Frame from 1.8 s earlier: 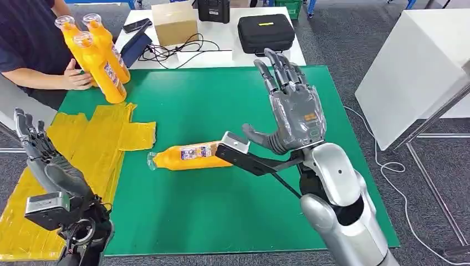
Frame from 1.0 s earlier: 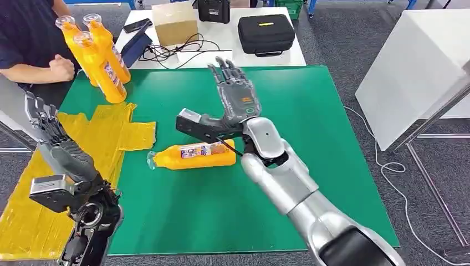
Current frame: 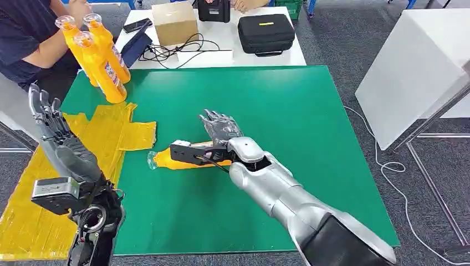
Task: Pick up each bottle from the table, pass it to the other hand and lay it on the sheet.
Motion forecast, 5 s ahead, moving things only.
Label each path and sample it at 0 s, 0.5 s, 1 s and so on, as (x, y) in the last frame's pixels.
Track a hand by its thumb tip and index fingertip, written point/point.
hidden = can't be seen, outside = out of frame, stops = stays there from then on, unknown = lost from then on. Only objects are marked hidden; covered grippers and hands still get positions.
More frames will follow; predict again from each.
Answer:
orange bottle: (193, 156) (193, 156) (193, 156) (193, 156) (193, 156) (193, 156) (214, 154) (233, 151) stops
orange bottle: (80, 53) (80, 53) (80, 53) (79, 53) (76, 54) (81, 135) (126, 158) (126, 149) (66, 112) (74, 86) (81, 60)
left robot hand: (60, 150)/(33, 85) (35, 171)/(19, 113) (10, 192)/(6, 141) (0, 201)/(0, 156) (0, 204)/(0, 161) (0, 200)/(0, 157) (0, 201)/(0, 156) (0, 202)/(0, 158) (0, 206)/(0, 163) (0, 201)/(0, 162) (0, 196)/(0, 160)
right robot hand: (198, 151)/(201, 116) (202, 156)/(204, 124) (206, 161)/(208, 133) (205, 162)/(208, 135) (203, 161)/(205, 133) (199, 161)/(202, 131) (198, 160)/(201, 129) (198, 160)/(201, 129) (196, 159)/(199, 126) (208, 161)/(211, 130) (220, 163)/(223, 134)
left person's working hand: (81, 2)/(90, 7) (79, 31)/(88, 35) (76, 59)/(85, 63) (69, 58)/(77, 57) (57, 37)/(65, 28) (53, 112)/(47, 124) (93, 140)/(85, 151) (98, 131)/(90, 142) (40, 93)/(31, 102) (54, 65)/(52, 65) (68, 38)/(73, 29)
far person's right-side hand: (234, 2)/(235, 9) (232, 3)/(230, 11) (230, 5)/(225, 13) stops

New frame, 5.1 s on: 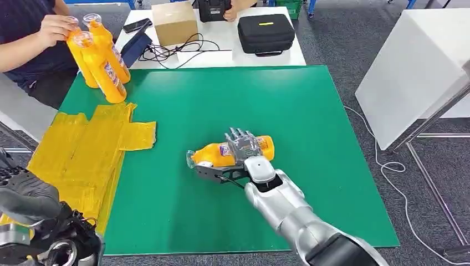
orange bottle: (233, 151) (233, 151) (244, 154) (254, 155) (257, 144) (246, 119) (199, 119) (151, 120) (131, 133) (115, 148) (104, 152)
left robot hand: (0, 195)/(0, 160) (0, 199)/(0, 158) (4, 189)/(0, 145) (39, 169)/(36, 125) (91, 155)/(89, 116) (127, 161)/(119, 127) (139, 153)/(121, 125) (151, 145)/(123, 122) (136, 140)/(109, 108) (128, 148)/(95, 114) (116, 152)/(93, 121)
right robot hand: (222, 164)/(225, 134) (240, 162)/(240, 136) (259, 164)/(259, 141) (271, 165)/(274, 145) (276, 160)/(279, 139) (268, 145)/(270, 118) (227, 144)/(227, 118) (187, 144)/(184, 118) (170, 154)/(167, 123) (163, 163)/(154, 126) (156, 166)/(144, 130)
left person's working hand: (70, 32)/(77, 21) (56, 28)/(61, 16) (68, 55)/(73, 51) (83, 76)/(90, 79) (81, 62)/(89, 65) (77, 22)/(85, 21) (78, 44)/(87, 45) (80, 65)/(88, 69) (79, 71)/(87, 75) stops

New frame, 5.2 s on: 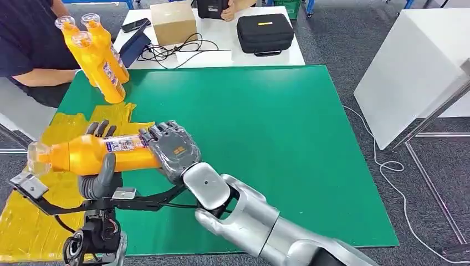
orange bottle: (100, 154) (90, 158) (81, 162) (88, 169) (95, 176) (103, 183) (102, 183) (107, 180) (116, 178) (92, 160) (35, 82)
black handheld device: (212, 6) (212, 6) (212, 6) (212, 6) (213, 6) (213, 7) (215, 14) (218, 18) stops
left robot hand: (112, 154)/(93, 123) (100, 154)/(77, 129) (89, 154)/(62, 135) (100, 167)/(81, 144) (112, 180)/(101, 152) (123, 193)/(120, 161) (125, 192)/(117, 155) (131, 193)/(119, 153) (115, 180)/(92, 143) (75, 157)/(63, 127) (90, 132)/(104, 99)
right robot hand: (153, 168)/(140, 131) (152, 178)/(139, 141) (151, 188)/(138, 152) (183, 192)/(172, 149) (216, 195)/(206, 145) (248, 198)/(240, 142) (244, 192)/(234, 139) (244, 187)/(234, 137) (251, 186)/(242, 139) (264, 173)/(255, 125) (289, 134)/(278, 85)
left person's working hand: (79, 71)/(86, 74) (79, 71)/(86, 74) (79, 71)/(87, 74) (79, 71)/(87, 74) (79, 71)/(87, 75) (79, 71)/(87, 75) (63, 63)/(72, 69) (56, 96)/(69, 94) (69, 157)/(86, 146) (61, 147)/(82, 141) (46, 90)/(62, 102)

